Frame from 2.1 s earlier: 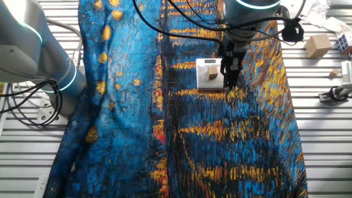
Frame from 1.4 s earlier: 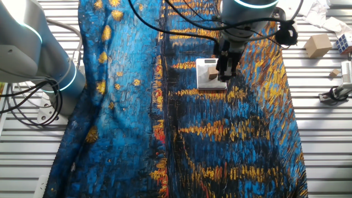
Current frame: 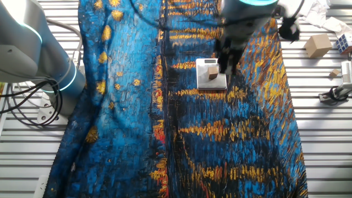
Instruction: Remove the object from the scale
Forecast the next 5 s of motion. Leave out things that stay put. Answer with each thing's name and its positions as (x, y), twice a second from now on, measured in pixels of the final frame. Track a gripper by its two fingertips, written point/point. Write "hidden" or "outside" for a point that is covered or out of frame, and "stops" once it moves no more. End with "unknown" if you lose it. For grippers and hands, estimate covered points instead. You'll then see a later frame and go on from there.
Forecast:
gripper: (222, 71)/(222, 71) (234, 56)/(234, 56) (238, 59)/(238, 59) (234, 70)/(234, 70) (238, 65)/(238, 65) stops

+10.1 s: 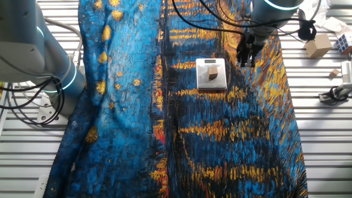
gripper: (238, 64)/(238, 64) (237, 65)/(237, 65) (238, 64)/(238, 64) (238, 64)/(238, 64) (246, 64)/(246, 64) (236, 65)/(236, 65) (237, 65)/(237, 65) (238, 65)/(238, 65) (233, 66)/(233, 66) (214, 67)/(214, 67) (215, 67)/(215, 67)

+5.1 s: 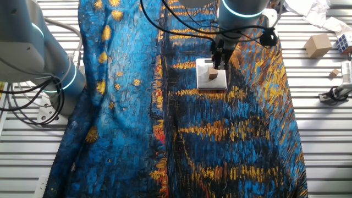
small wooden cube: (213, 73) (213, 73) (213, 73) (213, 73) (215, 70) (222, 69) (227, 82) (222, 89) (217, 95) (214, 96) (214, 96)
gripper: (215, 67)/(215, 67) (215, 63)/(215, 71) (215, 62)/(215, 77) (213, 65)/(212, 76) (213, 66)/(213, 72) (224, 64)/(224, 71) (227, 77)/(229, 83) (222, 86)/(224, 93) (218, 90)/(220, 97) (217, 87)/(221, 101) (221, 82)/(227, 101)

